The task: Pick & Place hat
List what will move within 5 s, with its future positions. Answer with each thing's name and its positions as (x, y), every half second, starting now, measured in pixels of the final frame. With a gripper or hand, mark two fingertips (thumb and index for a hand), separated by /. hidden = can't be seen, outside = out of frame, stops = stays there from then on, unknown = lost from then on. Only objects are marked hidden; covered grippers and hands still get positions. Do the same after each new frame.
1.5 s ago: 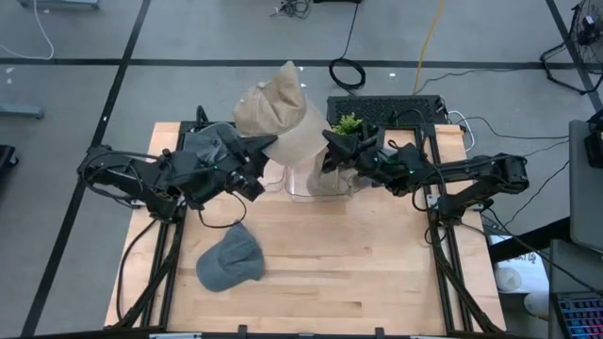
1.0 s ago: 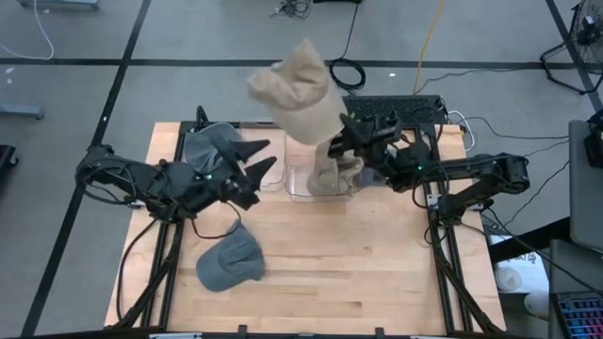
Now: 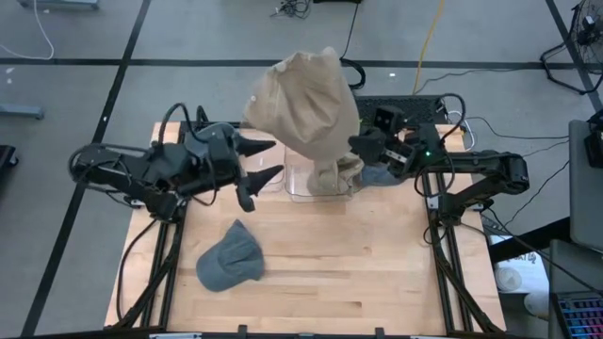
beige baseball cap: (304, 105) (294, 113) (285, 121) (272, 133) (259, 144) (244, 165) (227, 176) (247, 190) (276, 195) (301, 200) (303, 201)
robot's left gripper: (276, 143)/(283, 166) (285, 146)/(281, 167) (289, 156)/(283, 176) (286, 168)/(282, 177) (269, 180)/(269, 181) (232, 202)/(232, 202) (212, 208)/(212, 208) (225, 217)/(224, 217) (251, 224)/(251, 225) (274, 221)/(273, 221) (277, 221)/(277, 221)
robot's right gripper: (347, 138)/(347, 138) (339, 154)/(339, 154) (330, 152)/(330, 152) (328, 151)/(328, 151) (315, 169)/(309, 162) (319, 189)/(310, 182) (308, 170)/(306, 164) (310, 151)/(311, 144) (313, 160)/(313, 150) (316, 180)/(314, 162) (318, 183)/(316, 175)

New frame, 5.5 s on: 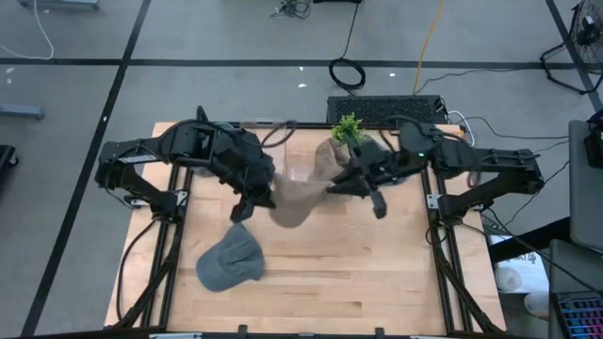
beige baseball cap: (300, 199) (307, 186) (315, 172) (304, 160) (304, 155) (306, 157) (306, 160) (305, 163) stops
robot's left gripper: (276, 202)/(275, 207) (265, 158)/(267, 165) (247, 140)/(249, 146) (240, 135)/(242, 142) stops
robot's right gripper: (326, 187)/(325, 186) (335, 186)/(335, 185) (322, 166)/(323, 165) (305, 155)/(306, 154) (307, 137)/(308, 136) (299, 145)/(299, 145) (314, 144)/(315, 143) (305, 143)/(305, 143) (314, 149)/(314, 149) (307, 154)/(313, 149) (318, 146)/(328, 135)

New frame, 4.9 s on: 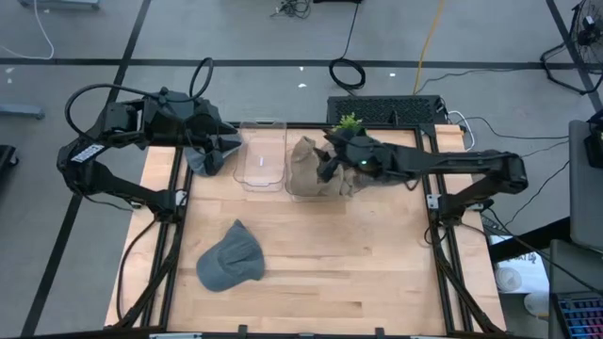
blue-gray baseball cap: (382, 162) (382, 162) (382, 162) (382, 162) (382, 162) (382, 162) (382, 162) (383, 162) (389, 164) (395, 166) (399, 161)
robot's right gripper: (314, 147)/(324, 136) (345, 153)/(354, 143) (358, 182)/(362, 170) (374, 188)/(379, 176) (375, 193)/(382, 174) (388, 208)/(391, 188) (388, 194)/(390, 174) (370, 177)/(375, 159) (370, 182)/(374, 168) (382, 172)/(382, 172) (395, 162)/(395, 162)

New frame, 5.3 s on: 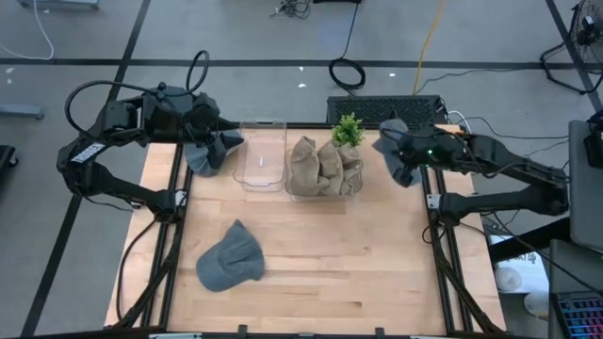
blue-gray baseball cap: (399, 152) (372, 130) (343, 142) (315, 154) (314, 161) (315, 168) (316, 173) (316, 172) (298, 156) (258, 142) (231, 151)
robot's left gripper: (237, 127)/(244, 140) (238, 131)/(244, 138) (247, 124)/(250, 128) (260, 137)/(263, 140) (284, 145)/(287, 148) (305, 150)/(306, 150) (304, 159)/(305, 158) (302, 163)/(303, 162) (295, 155)/(294, 155) (252, 122)/(250, 123) (229, 148)/(229, 149)
robot's right gripper: (393, 151)/(393, 151) (367, 137)/(367, 137) (334, 142)/(334, 142) (314, 169)/(314, 169) (312, 178)/(312, 178) (313, 185)/(313, 185) (314, 190)/(314, 190) (314, 191)/(314, 191) (319, 184)/(319, 183) (319, 201)/(325, 187) (300, 210)/(305, 193)

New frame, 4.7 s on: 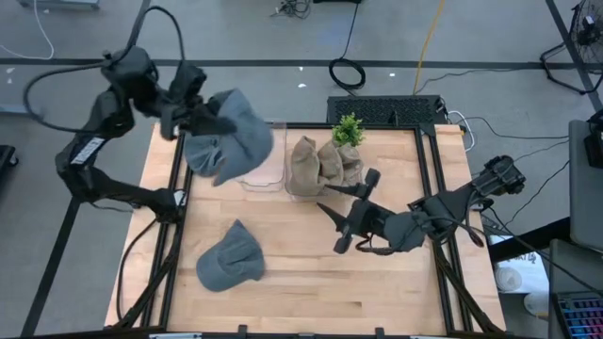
blue-gray baseball cap: (240, 137) (226, 161) (216, 173) (217, 170) (223, 160) (233, 135) (246, 123) (252, 117) (262, 124) (265, 128) (265, 130)
human hand: outside outside outside outside outside outside outside (173, 337)/(183, 334) (197, 335)/(210, 323) (212, 324)/(225, 308) (217, 320)/(235, 301)
robot's left gripper: (237, 128)/(236, 129) (223, 158)/(223, 159) (216, 163)/(216, 164) (218, 158)/(219, 159) (221, 149)/(222, 150) (229, 128)/(229, 130) (242, 115)/(241, 117) (247, 108)/(246, 110) (257, 115)/(256, 117) (260, 118)/(259, 119) (266, 114)/(264, 116)
robot's right gripper: (317, 201)/(324, 186) (295, 204)/(299, 188) (290, 184)/(294, 169) (290, 184)/(294, 168) (291, 185)/(295, 169) (291, 185)/(295, 169) (291, 185)/(294, 169) (291, 185)/(294, 168) (290, 184)/(293, 167) stops

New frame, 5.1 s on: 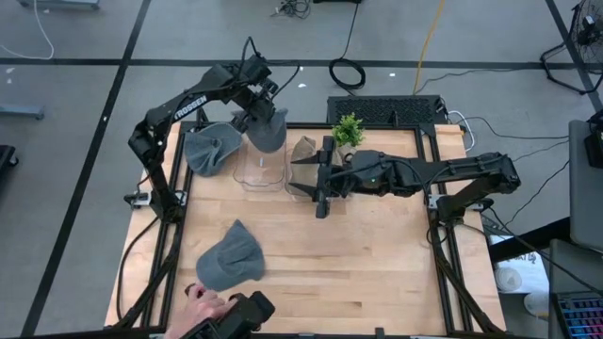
human hand: (218, 320)/(236, 300) (216, 321)/(234, 297) (209, 329)/(227, 296) (179, 337)/(190, 316) outside outside outside outside outside outside outside
robot's left gripper: (266, 114)/(265, 116) (267, 116)/(264, 121) (263, 101)/(256, 118) (253, 88)/(252, 113) (223, 89)/(230, 115) (189, 103)/(199, 129) (160, 118)/(172, 143) (139, 127)/(155, 149) (145, 126)/(164, 143) (174, 135)/(192, 151) (196, 152)/(211, 167)
robot's right gripper: (289, 182)/(291, 163) (289, 182)/(291, 164) (289, 183)/(291, 164) (289, 183)/(291, 164) (290, 190)/(293, 162) (305, 176)/(311, 146) (317, 165)/(327, 135) stops

